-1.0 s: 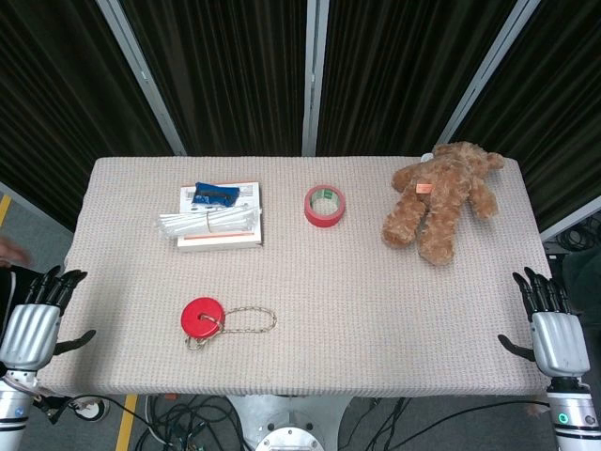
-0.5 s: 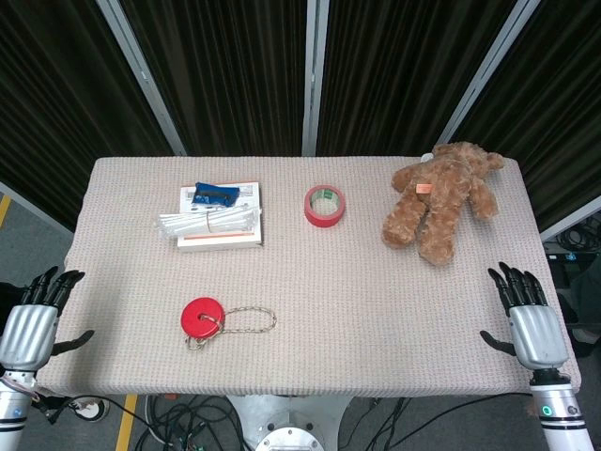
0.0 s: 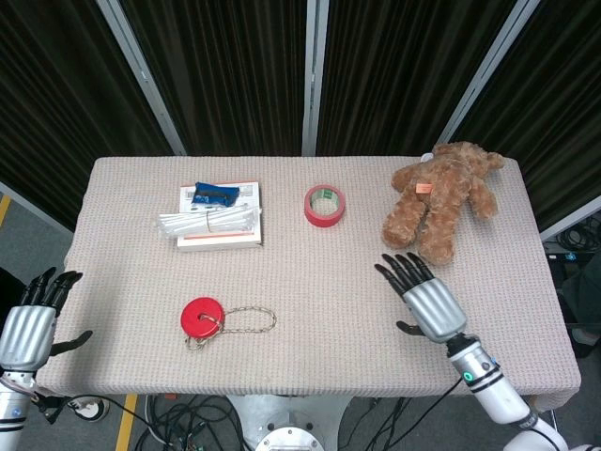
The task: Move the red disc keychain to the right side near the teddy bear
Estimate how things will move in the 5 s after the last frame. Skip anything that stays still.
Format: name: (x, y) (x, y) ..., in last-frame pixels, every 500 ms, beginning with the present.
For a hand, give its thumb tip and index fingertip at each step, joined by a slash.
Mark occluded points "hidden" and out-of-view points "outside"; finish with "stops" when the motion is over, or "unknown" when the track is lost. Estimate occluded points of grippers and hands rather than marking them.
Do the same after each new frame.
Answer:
red disc keychain with rope loop: (208, 319) (208, 319) (208, 319) (208, 319) (208, 319) (208, 319) (211, 319) (224, 316) (276, 311) (372, 306) (427, 303)
left robot hand: (90, 333)/(81, 274) (82, 333)/(69, 275) (76, 334)/(62, 276) (73, 335)/(60, 277) (73, 335)/(59, 277) (72, 335)/(58, 277) (74, 335)/(60, 277) (76, 334)/(63, 276) (80, 334)/(67, 276) (83, 334)/(71, 276) (85, 333)/(75, 276)
right robot hand: (397, 323)/(376, 266) (305, 340)/(268, 295) (280, 347)/(240, 309) (277, 344)/(241, 311) (278, 342)/(242, 310) (276, 340)/(243, 308) (279, 328)/(271, 321) (317, 315)/(313, 311) (402, 306)/(400, 301) (509, 306)/(508, 299) outside

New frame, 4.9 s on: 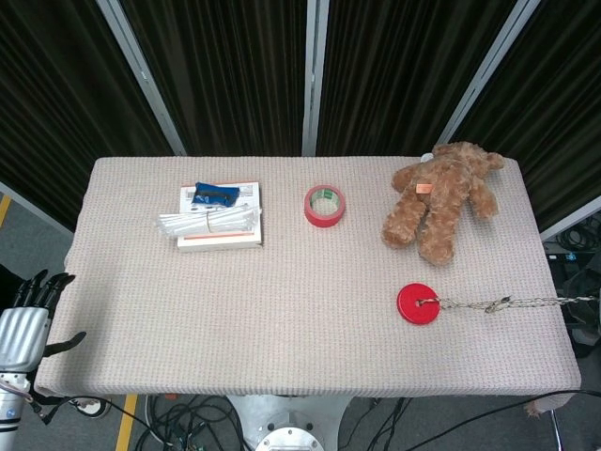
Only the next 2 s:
right robot hand: outside (535, 287)/(535, 278) (422, 279)/(420, 272) (418, 304)/(410, 257) (450, 314)/(454, 249)

